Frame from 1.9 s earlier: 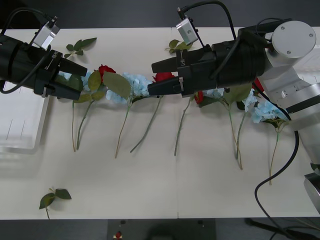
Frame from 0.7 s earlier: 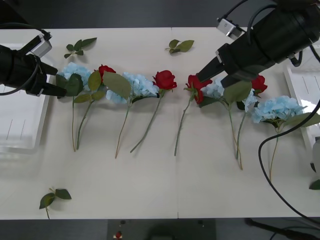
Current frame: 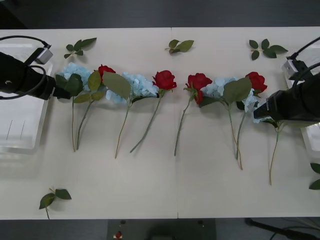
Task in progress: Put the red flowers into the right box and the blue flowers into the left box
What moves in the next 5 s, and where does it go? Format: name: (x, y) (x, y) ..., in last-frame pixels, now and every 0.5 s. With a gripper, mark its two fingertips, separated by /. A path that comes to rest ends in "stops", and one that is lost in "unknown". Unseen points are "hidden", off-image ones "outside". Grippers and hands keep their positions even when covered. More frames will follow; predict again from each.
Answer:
blue hydrangea: (74, 94) (74, 94) (74, 94) (74, 94) (74, 94) (71, 85) (68, 76) (50, 65) (7, 50) (7, 65) (6, 79)
blue hydrangea: (280, 125) (280, 125) (280, 125) (280, 125) (280, 125) (281, 125) (282, 125) (282, 116) (281, 96) (233, 72) (185, 49)
robot's left gripper: (69, 95)/(52, 91) (75, 99)/(53, 98) (78, 109)/(55, 107) (82, 114)/(59, 110) (86, 114)/(62, 110) (76, 112)/(70, 111) (72, 109)/(72, 109) (37, 72)/(37, 72) outside outside outside
robot's right gripper: (257, 115)/(289, 116) (269, 122)/(302, 128) (278, 126)/(309, 135) (273, 133)/(303, 141) (266, 126)/(294, 136) (265, 132)/(292, 141) (275, 131)/(283, 134) (276, 131)/(276, 131) (275, 103)/(275, 103) (246, 64)/(246, 64) (183, 47)/(183, 47)

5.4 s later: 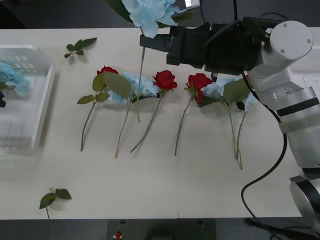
blue hydrangea: (146, 30) (132, 28) (120, 26) (121, 24) (121, 24) (121, 24) (120, 24) (120, 22) (108, 23) (71, 23) (26, 29)
robot's left gripper: (3, 104)/outside (34, 76)/(9, 71) (51, 70)/(43, 64) (75, 73)/(82, 71) (90, 70)/(103, 68) (114, 70)/(122, 68) (119, 72)/(119, 72) (119, 72)/(119, 72) (114, 74)/(114, 74) (61, 62)/(61, 61) outside
robot's right gripper: (142, 38)/(142, 38) (110, 31)/(110, 31) (110, 31)/(110, 31) (111, 29)/(111, 29) (111, 29)/(111, 29) (111, 29)/(111, 29) (111, 29)/(111, 29) (108, 29)/(112, 29) (98, 29)/(116, 28) (109, 50)/(123, 45) (174, 100)/(191, 97)

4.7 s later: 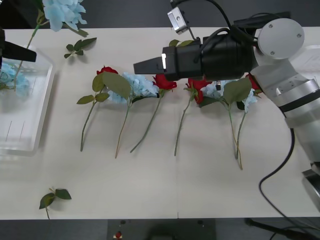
blue hydrangea: (51, 23) (9, 33) (3, 59) (6, 80) (15, 94) stops
red rose: (250, 104) (250, 104) (250, 104) (250, 104) (250, 104) (248, 104) (246, 104) (248, 95) (258, 88) (260, 92) (260, 92)
robot's left gripper: (36, 57)/(36, 57) outside outside outside outside (28, 85)/(5, 73) (75, 99)/(57, 86) (92, 114)/(72, 102) (106, 108)/(82, 100) (102, 109)/(79, 101) (108, 109)/(86, 101)
robot's right gripper: (134, 66)/(147, 65) (193, 103)/(214, 99) (237, 109)/(264, 107) (245, 106)/(272, 108) (241, 110)/(267, 112) (231, 116)/(251, 118) (240, 114)/(242, 114) (244, 110)/(244, 110) (280, 88)/(280, 88) (288, 83)/(295, 84) (262, 94)/(287, 89)

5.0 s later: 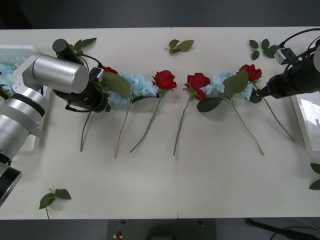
red rose: (260, 92) (260, 92) (260, 92) (260, 92) (260, 92) (254, 94) (263, 86) (318, 44) hidden hidden hidden
red rose: (97, 98) (97, 98) (97, 98) (98, 80) (100, 58) (100, 44) (126, 44) (157, 37) (170, 32) (180, 28) (180, 28)
robot's left gripper: (108, 109)/(86, 101) (104, 108)/(91, 104) (96, 107)/(96, 107) (87, 93)/(86, 93) (96, 74)/(96, 74) (102, 67)/(102, 67) (127, 66)/(127, 66) (163, 55)/(163, 55) (186, 42)/(186, 42) (188, 39)/(188, 39) (188, 39)/(188, 39)
robot's right gripper: (262, 94)/(287, 89) (257, 96)/(281, 86) (252, 102)/(275, 91) (249, 103)/(272, 93) (247, 107)/(266, 99) (254, 101)/(255, 101) (264, 93)/(265, 93) outside outside outside outside

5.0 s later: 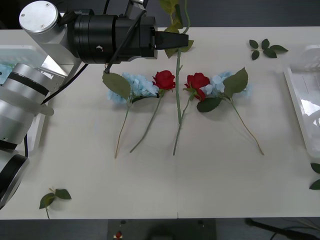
red rose: (180, 28) (180, 28) (180, 28) (180, 28) (180, 28) (180, 28) (180, 28) (180, 28) (183, 28) (189, 27) (195, 26)
robot's right gripper: outside outside (273, 83)/(287, 86) (255, 87)/(254, 91) (229, 101)/(221, 96) (189, 103)/(189, 93) (157, 90)/(163, 79) (141, 88)/(145, 84) (145, 82)/(146, 82) (145, 81)/(145, 81) (154, 79)/(154, 78)

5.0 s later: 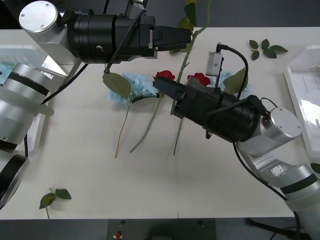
red rose: (195, 26) (235, 25) (294, 35) hidden hidden (319, 59) hidden (317, 82) (316, 87) stops
blue hydrangea: (130, 101) (130, 101) (130, 101) (130, 101) (130, 101) (130, 101) (130, 101) (130, 101) (130, 99) (133, 92) (106, 60)
red rose: (158, 101) (158, 101) (158, 101) (158, 101) (158, 101) (158, 101) (158, 101) (158, 101) (159, 101) (164, 103) (166, 104)
robot's left gripper: (190, 35)/(186, 41) (180, 43)/(178, 50) (141, 62)/(137, 61) (124, 96)/(113, 89) (123, 113)/(104, 103) (131, 117)/(109, 108) (133, 124)/(110, 115) (136, 130)/(114, 119) (127, 127)/(119, 124) (126, 121)/(126, 121) (103, 91)/(103, 91)
robot's right gripper: (154, 79)/(154, 78) (211, 80)/(211, 80) (291, 87)/(292, 87) outside outside outside outside outside (314, 107)/outside (261, 111)/(284, 109) (234, 121)/(258, 119)

